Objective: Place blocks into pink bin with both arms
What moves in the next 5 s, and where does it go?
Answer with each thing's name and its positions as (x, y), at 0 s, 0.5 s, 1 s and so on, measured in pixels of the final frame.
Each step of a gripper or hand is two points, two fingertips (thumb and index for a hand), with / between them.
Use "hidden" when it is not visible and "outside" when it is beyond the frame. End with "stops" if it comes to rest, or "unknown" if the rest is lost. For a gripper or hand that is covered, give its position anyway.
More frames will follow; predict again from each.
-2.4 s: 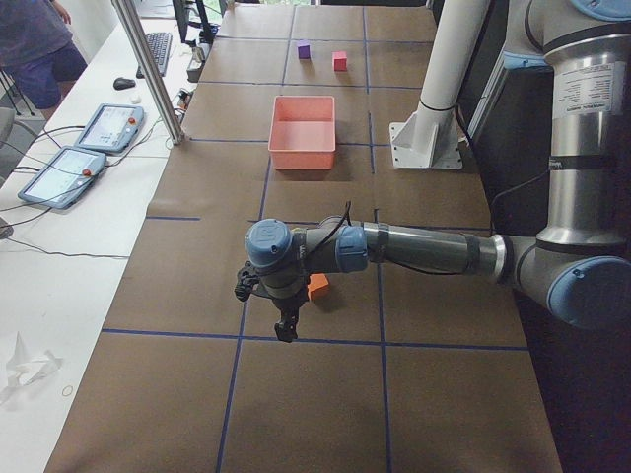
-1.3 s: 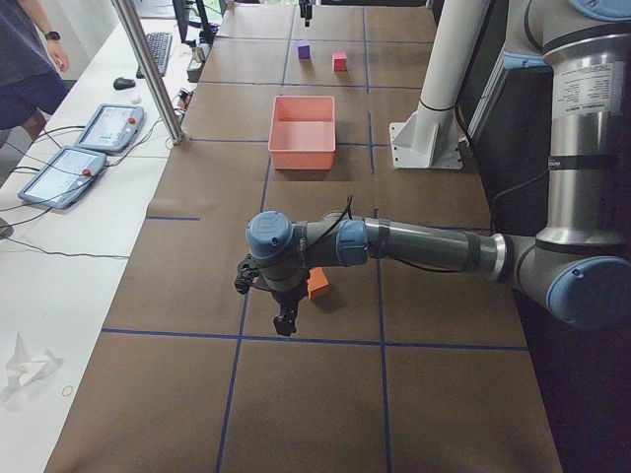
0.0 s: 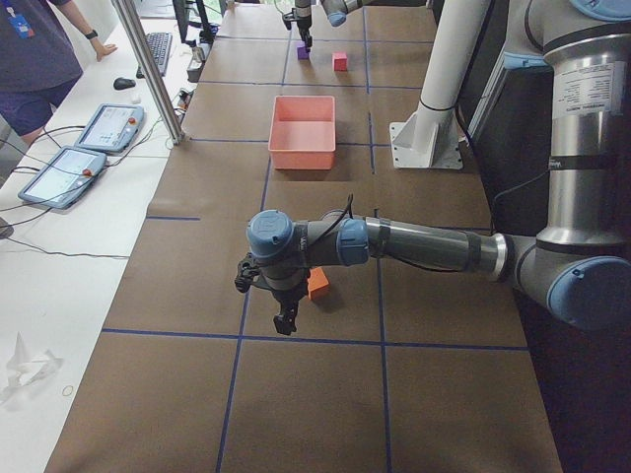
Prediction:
purple block: (304, 50) (302, 64) (300, 78) (298, 91) (302, 116) (306, 142) stops
robot's left gripper: (292, 329)/(304, 296) (292, 328)/(304, 295) (288, 318)/(301, 285) (267, 299)/(285, 270) (266, 271)/(282, 244) (279, 250)/(292, 225) (287, 244)/(292, 219) (297, 244)/(291, 220) (307, 246)/(298, 224) (302, 250)/(293, 230) (302, 249)/(294, 232)
robot's right gripper: (309, 53)/(305, 46) (298, 53)/(295, 47) (292, 67)/(291, 61) (304, 95)/(306, 88) (316, 106)/(319, 93) (306, 84)/(307, 70) (296, 57)/(293, 44) (295, 50)/(292, 38) stops

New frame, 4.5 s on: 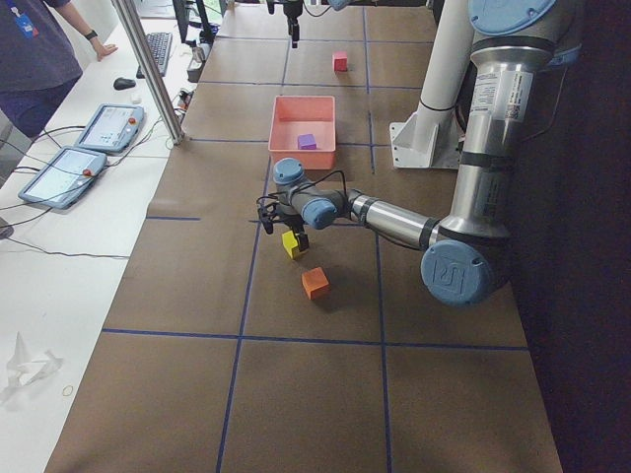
yellow block: (295, 242) (292, 231) (291, 211) (295, 173) (298, 135) (297, 122) (293, 122) stops
robot's left gripper: (302, 250)/(293, 230) (301, 248)/(294, 232) (296, 216)/(292, 204) (292, 150)/(288, 139) (303, 108)/(298, 96) (306, 100)/(299, 83) (306, 99)/(299, 82) (309, 101)/(303, 84) (311, 103)/(304, 86) (312, 110)/(308, 93) (305, 137)/(308, 119)
robot's right gripper: (295, 49)/(292, 36) (297, 48)/(293, 35) (307, 37)/(301, 26) (322, 32)/(316, 22) (332, 33)/(326, 23) (332, 43)/(329, 34) (333, 58)/(331, 49) (338, 61)/(335, 52) (341, 65)/(339, 57) (341, 64)/(339, 58) (332, 62)/(330, 56)

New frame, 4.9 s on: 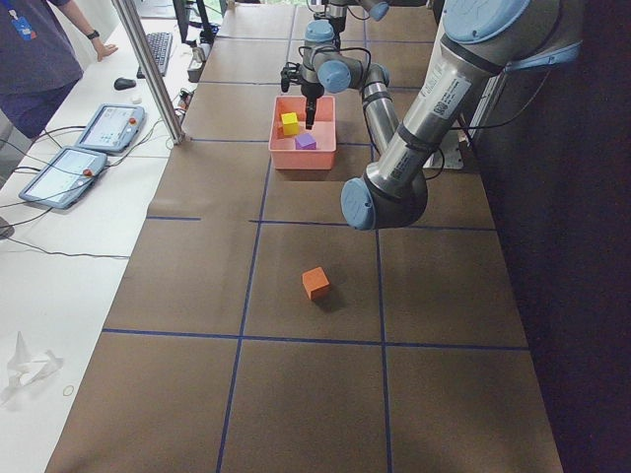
red block: hidden (322, 61) (313, 81) (307, 116) (305, 129) stops
human hand: (100, 60)/(116, 50) (100, 60)/(116, 50) (99, 60)/(115, 50) (99, 60)/(115, 50) (99, 60)/(115, 50) (99, 60)/(115, 50) (99, 60)/(115, 50) (99, 60)/(115, 50) (83, 66)/(98, 61) (57, 76)/(72, 78) (38, 83)/(52, 90)
robot's left gripper: (308, 129)/(309, 111) (290, 165)/(299, 147) (280, 208)/(295, 188) (294, 242)/(306, 219) (305, 275)/(307, 249) (316, 287)/(310, 261) (324, 288)/(318, 263) (325, 286)/(320, 261) (326, 284)/(321, 258) (316, 292)/(313, 265) (309, 289)/(307, 263)
robot's right gripper: (335, 62)/(334, 56) (322, 65)/(322, 59) (312, 85)/(315, 77) (310, 92)/(313, 80) (310, 78)/(312, 66) (313, 73)/(314, 61) stops

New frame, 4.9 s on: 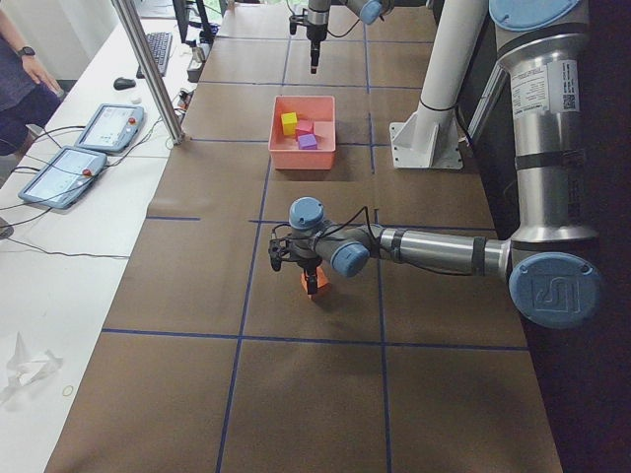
orange block: (314, 282) (314, 282) (314, 283) (312, 279) (309, 265) (284, 202) (278, 168) (284, 150) (288, 138) stops
human hand: (38, 83)/(53, 91) (35, 82)/(48, 90) (33, 81)/(44, 89) (30, 81)/(40, 88) (29, 81)/(38, 88) (26, 82)/(35, 88) (26, 82)/(35, 89) (26, 82)/(35, 89) stops
robot's left gripper: (312, 291)/(309, 265) (309, 290)/(305, 264) (316, 294)/(313, 270) (319, 295)/(316, 271) (312, 276)/(312, 259) (285, 214)/(286, 200) (279, 144)/(278, 131) (287, 117)/(284, 100) (293, 132)/(292, 113) (278, 173)/(285, 153) (251, 254)/(266, 229)
robot's right gripper: (314, 74)/(314, 62) (315, 75)/(315, 62) (315, 75)/(315, 63) (315, 76)/(315, 63) (311, 70)/(310, 58) (306, 53)/(302, 41) (304, 26)/(298, 16) (312, 9)/outside (322, 0)/outside outside outside

